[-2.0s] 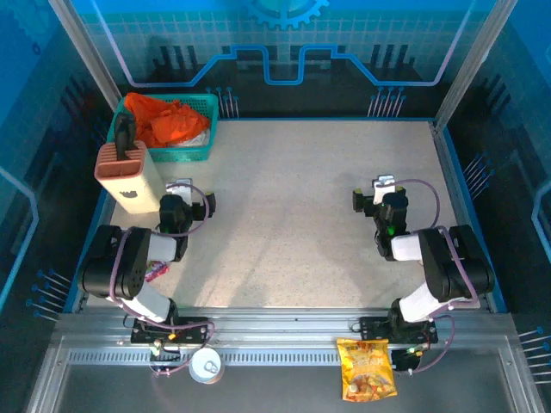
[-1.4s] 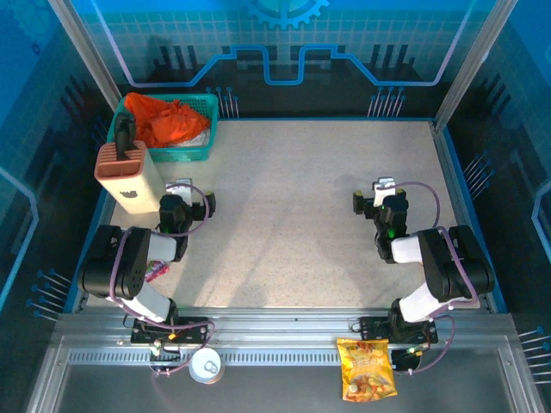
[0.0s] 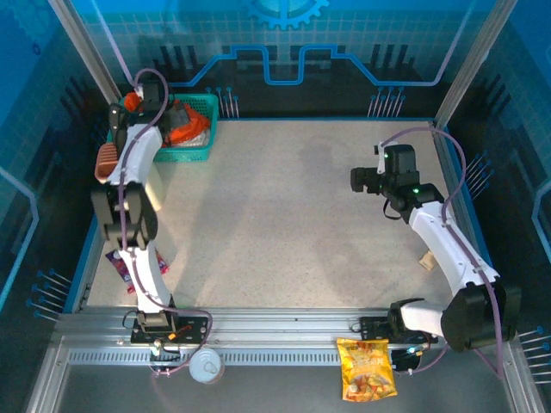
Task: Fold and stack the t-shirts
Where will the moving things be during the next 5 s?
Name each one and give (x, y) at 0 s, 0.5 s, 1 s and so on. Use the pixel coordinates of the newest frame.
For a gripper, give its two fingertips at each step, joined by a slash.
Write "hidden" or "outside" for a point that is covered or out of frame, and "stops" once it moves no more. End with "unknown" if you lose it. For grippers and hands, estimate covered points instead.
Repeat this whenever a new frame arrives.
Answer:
orange t-shirt: (164, 120) (164, 120) (164, 120) (167, 120) (190, 112) (242, 140) (261, 209) (269, 211) (278, 213) (296, 216) (313, 234)
robot's left gripper: (151, 118)/(178, 107) (163, 120)/(188, 112) (168, 131)/(187, 125) (179, 116)/(179, 116) (185, 74)/(186, 74) (248, 105)/(248, 105) (296, 213)/(316, 219) (229, 182)/(263, 179) (210, 222)/(239, 212) (235, 223)/(238, 223) (267, 203)/(278, 202)
robot's right gripper: (361, 172)/(393, 173) (359, 179)/(391, 180) (354, 184)/(386, 184) (354, 185)/(385, 184) (356, 181)/(388, 180) (359, 184)/(393, 183) (358, 186)/(391, 185) (298, 194)/(327, 186) (264, 198)/(283, 188) (309, 210)/(311, 209) (311, 207)/(335, 211)

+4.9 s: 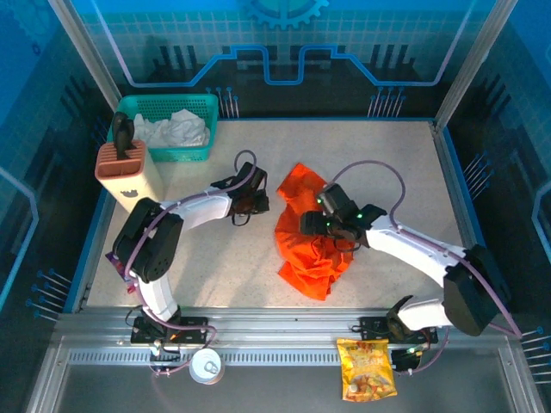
orange t-shirt: (313, 234) (315, 232) (316, 226) (318, 219) (323, 217) (328, 214) (329, 214) (322, 208) (310, 211) (304, 216) (304, 219)
robot's left gripper: (264, 200)/(267, 200) (279, 220)/(294, 221) (289, 223)/(289, 223) (272, 193)/(272, 193) (273, 169)/(286, 170) (253, 200)/(281, 203) (272, 219)/(273, 219) (234, 182)/(235, 182) (225, 199)/(225, 199) (219, 204)/(226, 204) (211, 194)/(240, 195)
robot's right gripper: (307, 221)/(331, 224) (341, 199)/(359, 204) (344, 217)/(344, 217) (384, 189)/(384, 189) (393, 201)/(405, 206) (371, 193)/(394, 199) (360, 200)/(361, 200) (395, 182)/(396, 182) (371, 211)/(371, 211) (339, 251)/(351, 253) (365, 196)/(389, 207)

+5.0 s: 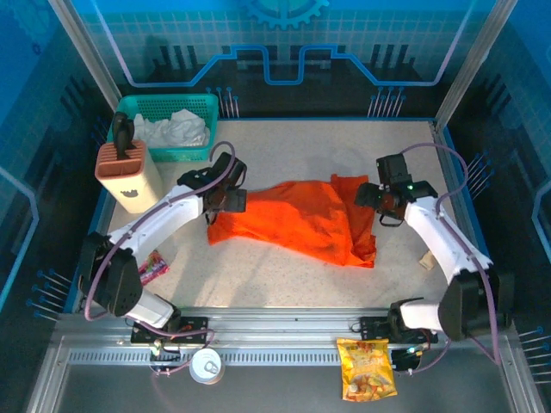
orange t-shirt: (304, 219) (304, 219) (304, 219) (314, 204) (323, 190) (330, 188) (332, 203) (333, 216) (334, 214) (335, 212) (337, 210)
robot's left gripper: (211, 195)/(239, 195) (227, 194)/(253, 195) (249, 189)/(249, 189) (243, 161)/(243, 161) (240, 160)/(241, 160) (203, 138)/(204, 138) (234, 141)/(235, 141) (241, 161)/(263, 162) (227, 212)/(247, 210) (247, 248)/(263, 241) (254, 250)/(261, 247)
robot's right gripper: (365, 196)/(389, 207) (358, 204)/(376, 213) (368, 202)/(368, 202) (385, 154)/(386, 154) (394, 149)/(394, 149) (449, 148)/(449, 148) (418, 130)/(419, 130) (388, 133)/(392, 133) (384, 156)/(407, 161) (390, 183)/(404, 187) (392, 191)/(402, 194)

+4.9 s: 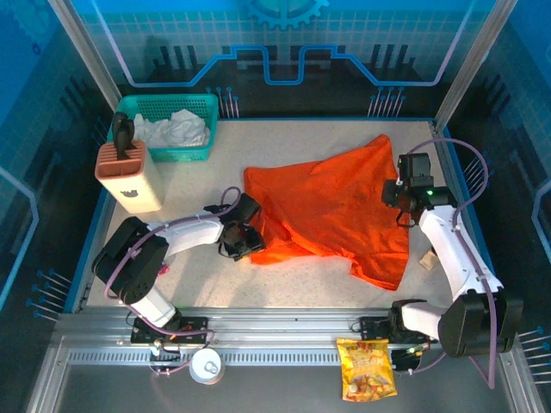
orange t-shirt: (336, 211) (340, 206) (336, 203) (331, 202) (321, 181) (308, 147) (319, 184) (315, 204) (312, 206) (311, 204) (308, 194)
robot's left gripper: (253, 250)/(265, 245) (268, 215)/(268, 215) (261, 159)/(261, 159) (259, 155)/(259, 155) (242, 128)/(242, 128) (238, 60)/(238, 60) (231, 185)/(231, 185) (230, 246)/(230, 246) (234, 239)/(234, 239) (234, 227)/(234, 227) (234, 210)/(234, 209)
robot's right gripper: (392, 191)/(402, 193) (384, 208)/(399, 213) (378, 231)/(395, 243) (383, 242)/(387, 244) (401, 197)/(401, 197) (414, 145)/(414, 145) (421, 185)/(421, 185) (403, 210)/(403, 210) (393, 182)/(412, 191) (382, 227)/(397, 234) (373, 223)/(383, 227)

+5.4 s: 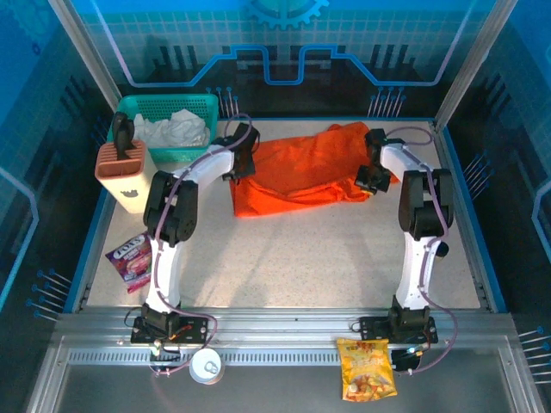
orange t-shirt: (307, 169) (310, 164) (318, 180) (319, 194) (315, 200) (311, 205) stops
robot's left gripper: (241, 167)/(241, 167) (235, 157)/(236, 157) (241, 186)/(241, 186) (222, 223)/(223, 223) (212, 240)/(221, 239) (214, 194)/(246, 191) (275, 185)/(275, 185) (276, 191)/(276, 191) stops
robot's right gripper: (369, 191)/(369, 191) (375, 200)/(375, 200) (378, 249)/(378, 249) (386, 261)/(386, 261) (378, 260)/(387, 264) (380, 179)/(404, 188) (366, 142)/(384, 149) (364, 144)/(376, 150) (365, 142)/(382, 150) (366, 139)/(379, 146) (365, 149)/(365, 149)

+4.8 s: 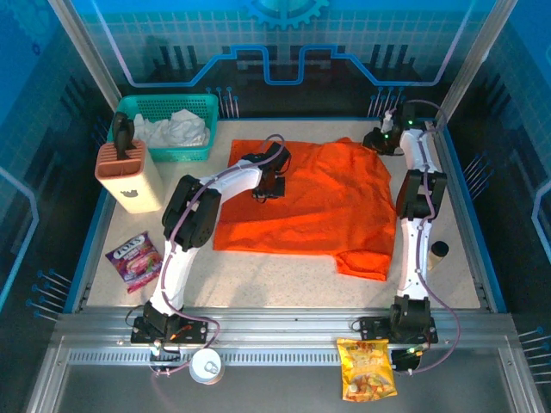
orange t-shirt: (311, 203) (308, 203) (300, 214) (299, 216) (297, 217) (295, 218) stops
robot's right gripper: (364, 144)/(368, 146) (364, 136)/(364, 136) (322, 195)/(326, 196) (331, 171)/(346, 177) (326, 182)/(333, 186) (309, 213)/(309, 213) (312, 202)/(324, 208) (323, 211)/(331, 216) (321, 215)/(332, 220) (322, 216)/(332, 221) (327, 217)/(328, 218)

